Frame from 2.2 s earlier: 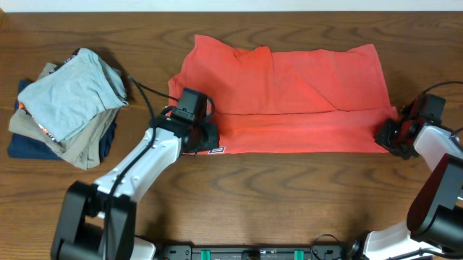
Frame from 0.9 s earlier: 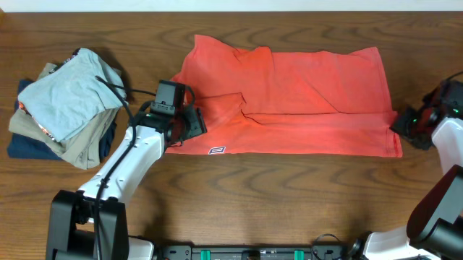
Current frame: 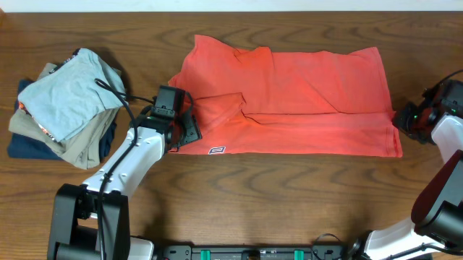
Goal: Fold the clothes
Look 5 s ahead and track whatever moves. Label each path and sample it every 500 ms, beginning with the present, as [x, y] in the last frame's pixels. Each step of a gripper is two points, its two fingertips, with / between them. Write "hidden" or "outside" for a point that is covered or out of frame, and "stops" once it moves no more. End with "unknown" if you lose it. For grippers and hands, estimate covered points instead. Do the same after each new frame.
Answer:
red T-shirt: [283, 103] [283, 103] [283, 102] [284, 101] [284, 103] [283, 110] [281, 118] stops
robot's left gripper: [176, 137]/[196, 130] [176, 138]/[196, 131] [176, 138]/[196, 132] [176, 139]/[196, 132] [173, 142]/[194, 135] [171, 153]/[189, 148] [168, 187]/[186, 180] [166, 119]/[192, 110] [168, 63]/[191, 55] [189, 63]/[203, 58] [197, 70]/[198, 70]
robot's right gripper: [396, 119]/[401, 123] [393, 121]/[399, 125] [402, 110]/[402, 111] [386, 127]/[398, 139] [397, 147]/[397, 147] [407, 161]/[407, 161] [417, 169]/[417, 169] [416, 132]/[428, 142] [398, 127]/[413, 138] [393, 126]/[407, 136] [392, 109]/[405, 117]

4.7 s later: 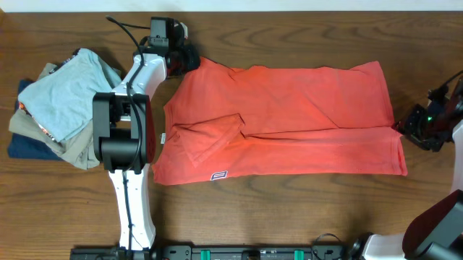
red T-shirt: [281, 121] [280, 122] [280, 123] [280, 123] [280, 123] [279, 126] [277, 136] [272, 145] stops
robot's left gripper: [196, 59]/[199, 58] [197, 78]/[198, 77] [196, 77]/[197, 77] [200, 80]/[200, 80] [199, 82]/[200, 82] [195, 83]/[195, 83] [177, 99]/[178, 98] [173, 130]/[174, 130] [164, 155]/[178, 151] [167, 144]/[182, 139] [199, 124]/[219, 123]
robot's right gripper: [393, 126]/[405, 135] [378, 82]/[399, 89] [376, 58]/[393, 64] [371, 63]/[385, 70] [376, 69]/[377, 70] [388, 83]/[388, 83] [407, 99]/[407, 99] [415, 128]/[415, 128] [416, 140]/[426, 145] [394, 141]/[413, 149] [384, 150]/[404, 159]

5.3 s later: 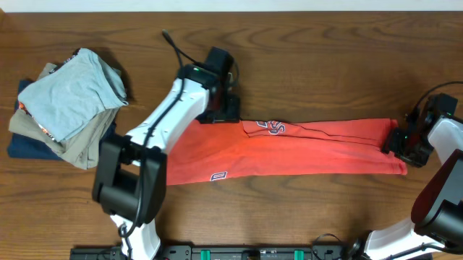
red T-shirt: [269, 147] [269, 150] [267, 156] stops
robot's left gripper: [219, 119]/[239, 119] [236, 133]/[237, 133] [228, 138]/[232, 138] [220, 115]/[238, 114] [220, 119]/[238, 119] [227, 123]/[227, 123] [217, 133]/[218, 133] [243, 163]/[244, 163] [255, 171]/[256, 171] [230, 143]/[233, 143] [260, 145]/[263, 145]

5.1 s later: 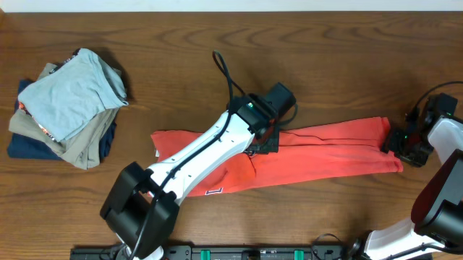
red T-shirt: [268, 158] [268, 158] [268, 158] [268, 158] [269, 159] [269, 156] [269, 154] [268, 150] [267, 147] [264, 145] [257, 145]
robot's left gripper: [259, 147]/[263, 147] [233, 159]/[239, 159] [232, 159]/[238, 159] [201, 147]/[211, 145] [171, 146]/[187, 139] [160, 161]/[175, 152] [165, 154]/[169, 152] [153, 135]/[154, 135] [147, 150]/[158, 140] [141, 155]/[154, 144] [141, 158]/[154, 147]
robot's right gripper: [382, 149]/[402, 158] [382, 149]/[402, 158] [382, 149]/[401, 157] [379, 144]/[397, 149] [376, 147]/[388, 149] [379, 146]/[383, 147] [379, 146]/[383, 147] [379, 142]/[379, 142] [380, 139]/[383, 140] [391, 135]/[391, 135] [347, 131]/[347, 131]

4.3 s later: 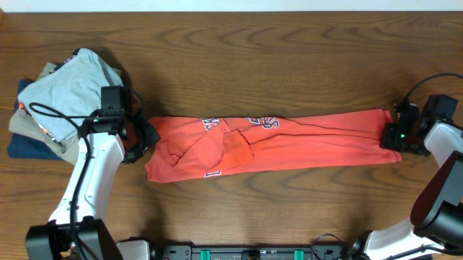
red T-shirt: [267, 144] [259, 145] [250, 145] [244, 145] stops
robot's left gripper: [141, 149]/[154, 138] [141, 157]/[154, 146] [141, 158]/[155, 146] [141, 158]/[155, 146] [140, 158]/[155, 146] [140, 159]/[156, 145] [140, 159]/[156, 145] [140, 159]/[156, 145] [140, 159]/[156, 145] [140, 159]/[156, 145] [141, 155]/[166, 141]
robot's right gripper: [385, 140]/[385, 140] [365, 126]/[365, 126] [321, 137]/[321, 137] [295, 139]/[295, 139] [267, 141]/[280, 138] [282, 130]/[295, 128] [265, 120]/[277, 118] [265, 124]/[277, 122] [286, 120]/[299, 120] [250, 130]/[261, 128] [268, 118]/[283, 115]

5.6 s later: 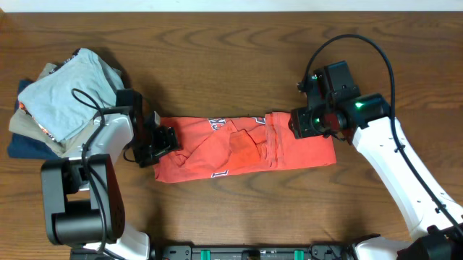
red T-shirt: [243, 145] [247, 145] [209, 140] [237, 141] [243, 143] [246, 141] stops
robot's left gripper: [162, 158]/[183, 148] [179, 154]/[180, 154] [147, 127]/[148, 127] [229, 126]/[230, 126] [261, 137]/[267, 138] [237, 120]/[253, 118] [181, 118]/[196, 110] [174, 121]/[190, 112] [174, 122]/[190, 113] [173, 123]/[190, 114] [170, 123]/[194, 112]
robot's right gripper: [290, 125]/[309, 122] [314, 127]/[335, 126] [343, 126]/[366, 128] [343, 127]/[367, 129] [343, 128]/[367, 130] [339, 128]/[363, 129] [278, 136]/[294, 129] [248, 157]/[261, 150] [278, 163]/[278, 163] [309, 157]/[313, 156] [273, 134]/[276, 134]

